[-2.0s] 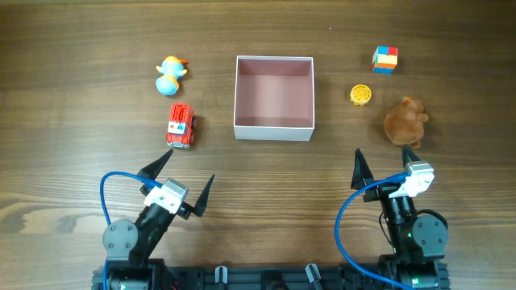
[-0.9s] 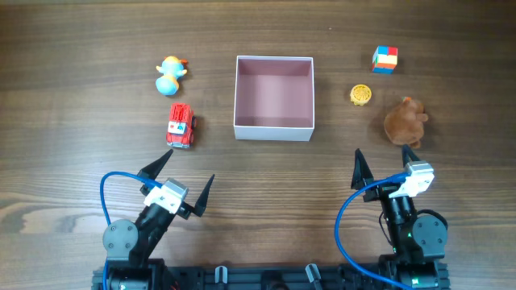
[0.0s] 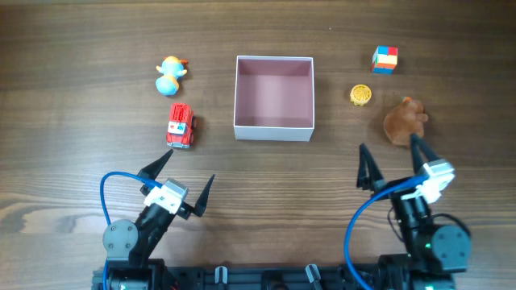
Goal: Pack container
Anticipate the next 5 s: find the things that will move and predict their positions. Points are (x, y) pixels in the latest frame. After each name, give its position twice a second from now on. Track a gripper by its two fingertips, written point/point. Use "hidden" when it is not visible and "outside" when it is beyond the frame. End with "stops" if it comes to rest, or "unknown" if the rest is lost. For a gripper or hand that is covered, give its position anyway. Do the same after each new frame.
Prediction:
brown plush animal: (406, 122) (406, 122) (406, 122) (403, 109) (401, 95) (378, 83) (292, 81) (281, 86) stops
robot's right gripper: (364, 144)/(409, 134) (356, 78)/(400, 76) (411, 75)/(453, 86) (388, 105)/(421, 119) (398, 117)/(408, 121) (367, 53)/(377, 56) (284, 75)/(297, 76) (279, 75)/(305, 77) (388, 29)/(427, 39) (371, 50)/(408, 49) (367, 53)/(402, 52)

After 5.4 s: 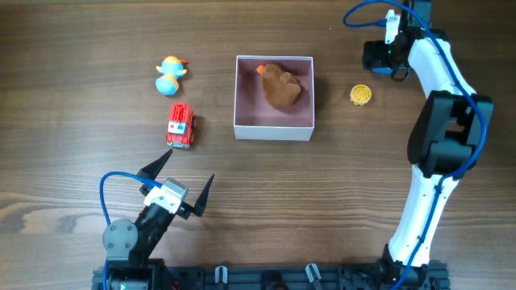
multicoloured puzzle cube: (385, 60) (361, 48) (337, 37) (307, 47) (267, 89) (251, 106) stops
robot's left gripper: (173, 151)/(212, 175) (173, 151)/(212, 175) (173, 151)/(212, 175) (173, 151)/(212, 175) (173, 151)/(212, 175) (173, 151)/(212, 175) (173, 151)/(212, 175) (173, 151)/(212, 175) (176, 152)/(214, 177) (162, 125)/(203, 142) (155, 105)/(195, 104)
robot's right gripper: (366, 59)/(397, 58) (379, 54)/(395, 53) (371, 34)/(389, 31) (281, 52)/(301, 50) (250, 78)/(269, 77) (253, 62)/(283, 62) (376, 52)/(419, 60) (378, 68)/(416, 77) (393, 64)/(431, 77) stops

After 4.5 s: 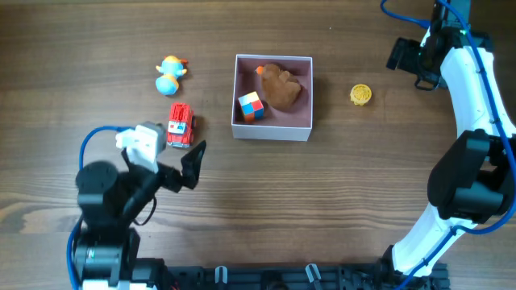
red toy truck: (181, 126) (181, 126) (181, 126) (181, 126) (181, 126) (180, 126) (183, 121) (198, 101) (202, 108) (205, 114) (205, 114)
robot's left gripper: (162, 125)/(203, 142) (155, 105)/(195, 104) (163, 114)/(200, 115) (162, 118)/(199, 120) (164, 120)/(199, 124) (171, 119)/(192, 122) (172, 117)/(188, 119) (219, 80)/(239, 90) (235, 82)/(263, 95) (146, 97)/(189, 99) (173, 89)/(204, 110)

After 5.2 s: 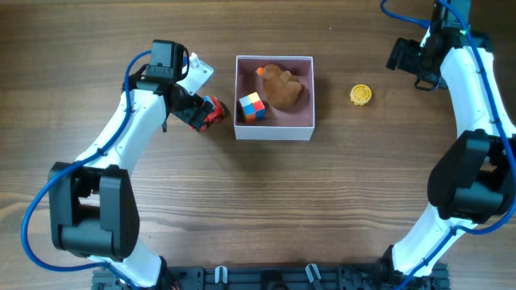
red toy truck: (205, 114) (205, 114) (206, 113) (209, 113) (214, 113) (213, 110) (222, 92) (255, 85) (284, 108) (279, 116) (279, 116)
robot's left gripper: (175, 89)/(204, 113) (186, 101)/(210, 128) (192, 101)/(210, 122) (200, 105)/(212, 119) (208, 107)/(217, 117) (205, 103)/(214, 113) (191, 74)/(205, 85) (259, 83)/(271, 96) (280, 80)/(295, 96) (210, 53)/(246, 69) (177, 89)/(216, 89)

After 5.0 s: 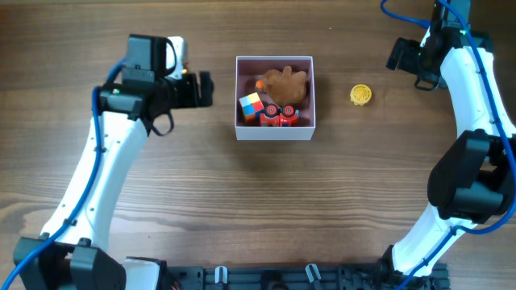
blue and orange toy duck: (170, 76) (170, 76) (170, 76) (170, 76) (171, 76) (173, 70) (173, 48) (216, 77) (252, 107) (259, 117) (259, 117)
robot's left gripper: (172, 86)/(211, 85) (145, 70)/(184, 63) (147, 73)/(184, 71) (152, 79)/(187, 82) (155, 85)/(187, 89) (167, 84)/(175, 85) (165, 63)/(168, 64) (238, 74)/(245, 77) (235, 80)/(254, 89) (195, 68)/(234, 75) (157, 97)/(195, 89)

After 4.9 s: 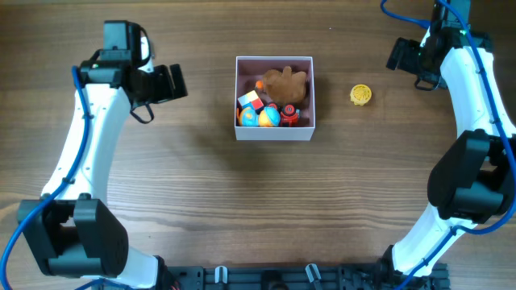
small round yellow toy: (360, 95) (360, 95) (360, 95) (360, 95) (360, 95) (360, 95) (362, 95) (343, 87) (294, 72) (269, 87) (260, 93)
robot's left gripper: (147, 96)/(186, 86) (175, 110)/(213, 108) (175, 118)/(213, 116) stops
robot's right gripper: (394, 62)/(432, 74) (382, 66)/(416, 84) (356, 73)/(395, 75) (346, 101)/(381, 98) (345, 94)/(379, 92) (351, 94)/(370, 93) (354, 97)/(369, 97) (352, 81)/(369, 80) (275, 70)/(292, 67) (259, 73)/(296, 67) (391, 48)/(437, 62)

